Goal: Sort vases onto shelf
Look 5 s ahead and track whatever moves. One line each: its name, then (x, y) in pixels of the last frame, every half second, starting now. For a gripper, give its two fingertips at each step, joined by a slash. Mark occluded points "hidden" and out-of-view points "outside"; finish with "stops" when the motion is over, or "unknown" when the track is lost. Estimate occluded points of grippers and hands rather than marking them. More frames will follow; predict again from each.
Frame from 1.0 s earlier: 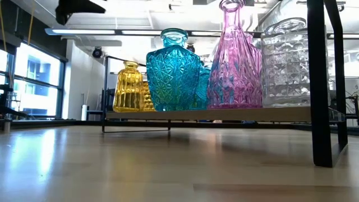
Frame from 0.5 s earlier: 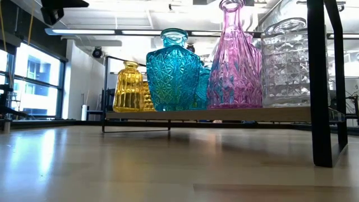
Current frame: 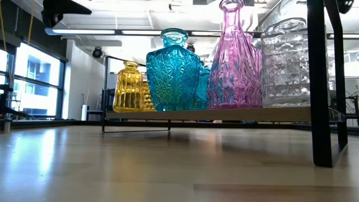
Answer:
robot's left gripper: (92, 11)/outside (94, 18)/(94, 8) (97, 20)/(97, 13) (106, 15)/(108, 9) (120, 15)/(122, 9) (110, 44)/(111, 40) (91, 47)/(91, 42) (91, 55)/(89, 48) (86, 57)/(84, 49) (80, 75)/(79, 71) (72, 85)/(68, 81)
robot's right gripper: (316, 7)/(316, 7) outside outside outside outside outside outside outside (310, 3)/(310, 3) (307, 31)/(307, 31) (307, 31)/(307, 31)

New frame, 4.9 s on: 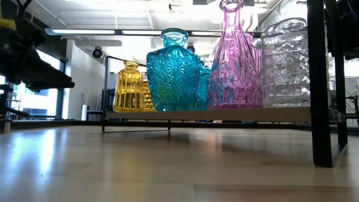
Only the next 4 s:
robot's left gripper: (74, 84)/(71, 80) (69, 82)/(63, 76) (84, 43)/(81, 35) (85, 37)/(78, 31) stops

